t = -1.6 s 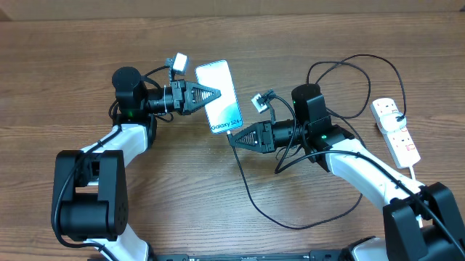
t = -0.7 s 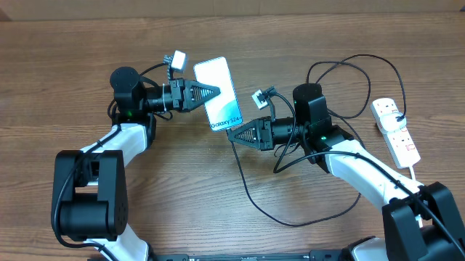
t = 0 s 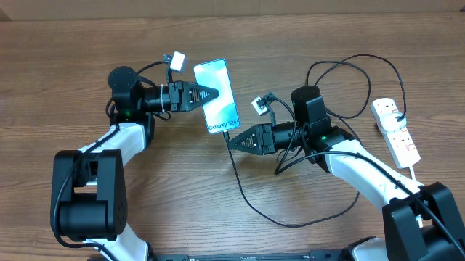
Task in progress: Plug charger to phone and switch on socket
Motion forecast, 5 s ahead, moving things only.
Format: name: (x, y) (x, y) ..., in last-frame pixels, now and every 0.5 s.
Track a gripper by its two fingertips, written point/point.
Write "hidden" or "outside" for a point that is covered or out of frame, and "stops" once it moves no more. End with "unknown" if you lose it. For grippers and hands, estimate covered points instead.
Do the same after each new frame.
robot's right gripper: (231, 145)/(234, 144) (257, 147)/(273, 143) (234, 155)/(264, 140) (229, 148)/(249, 142) (229, 143)/(247, 138) (231, 145)/(246, 140) (233, 145)/(237, 143) (232, 141)/(232, 141) stops

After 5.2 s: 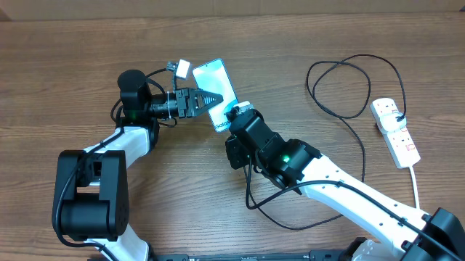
Galaxy smartphone: (219, 95) (234, 115) (250, 136) (224, 139) (215, 134) (215, 141) (218, 151) (218, 155) (216, 154) (215, 151) (215, 149)
black charger cable plug: (233, 133) (246, 152) (258, 170) (226, 173) (216, 169) (216, 175) (219, 184) (220, 188) (219, 186) (218, 183) (218, 181)
robot's left gripper: (223, 101)/(223, 101) (230, 106)/(230, 106) (258, 133)/(258, 133) (225, 138)/(225, 138) (216, 136)/(216, 136) (213, 150)/(213, 150) (217, 152)/(217, 152) (218, 159)/(218, 159) (215, 157)/(218, 156) (211, 153)/(218, 151) (209, 154)/(217, 153)
robot's right gripper: (232, 141)/(234, 139) (216, 152)/(245, 139) (275, 159)/(316, 150) (283, 154)/(326, 150) (279, 155)/(321, 151) (278, 155)/(321, 151) (278, 155)/(320, 151) (277, 154)/(319, 150) (276, 152)/(318, 148) stops

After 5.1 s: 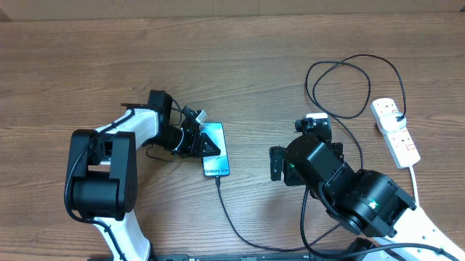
Galaxy smartphone: (215, 149) (215, 148) (214, 147) (215, 145) (214, 142) stops
black charger cable plug: (218, 181) (218, 180) (218, 178) (218, 176) (218, 172) stops
robot's left gripper: (208, 154)/(216, 153) (207, 152)/(218, 150) (205, 151)/(218, 144) (203, 149)/(218, 140) (197, 141)/(213, 134) (178, 139)/(201, 132) (133, 112)/(170, 106) (91, 160)/(140, 153) (86, 192)/(134, 185) (95, 211)/(141, 203) (94, 210)/(140, 201)
robot's right gripper: (274, 152)/(315, 149) (274, 152)/(315, 149) (274, 152)/(315, 149) (274, 152)/(316, 149) (273, 152)/(314, 149) (264, 153)/(301, 149) (277, 148)/(305, 148) (320, 143)/(336, 149) (378, 149)/(378, 149) (434, 131)/(434, 131) (423, 126)/(423, 126)

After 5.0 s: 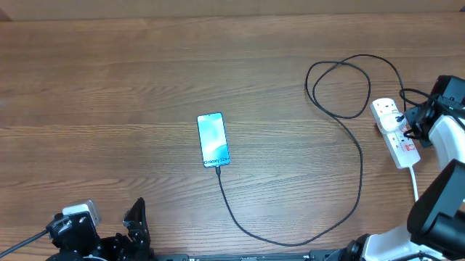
robot's left gripper: (94, 210)/(140, 201) (94, 210)/(140, 201) (94, 210)/(140, 201) (93, 210)/(139, 201) (93, 210)/(139, 201) (93, 210)/(139, 201) (93, 210)/(139, 201) (93, 210)/(139, 201) (89, 211)/(135, 200) (80, 224)/(127, 213) (73, 237)/(121, 226)
robot's right gripper: (423, 126)/(423, 126) (416, 127)/(416, 127) (418, 138)/(418, 138) (434, 129)/(434, 129) (418, 128)/(418, 128) (412, 124)/(412, 124) (406, 131)/(406, 131) (405, 133)/(405, 133) (443, 103)/(443, 103) outside outside

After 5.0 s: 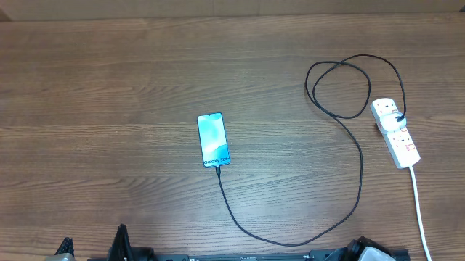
robot's left gripper: (73, 237)/(121, 226) (71, 238)/(120, 226) (69, 239)/(117, 226) (69, 239)/(117, 226) (69, 239)/(117, 226) (69, 240)/(117, 226) (64, 235)/(113, 222) (63, 234)/(111, 221) (74, 225)/(119, 211) (74, 213)/(119, 199) (87, 174)/(125, 161)
robot's right gripper: outside outside outside (456, 229)/(456, 229) outside outside outside (381, 225)/(462, 202) (376, 136)/(415, 140) (361, 137)/(393, 146) (358, 140)/(388, 150)

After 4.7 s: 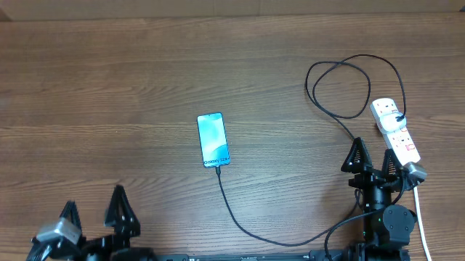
robot's left gripper: (75, 200)/(118, 186) (97, 162)/(132, 149) (113, 160)/(143, 147) (113, 160)/(143, 147) (107, 161)/(137, 147) (106, 162)/(136, 147) (101, 163)/(132, 147) (102, 158)/(143, 150) stops

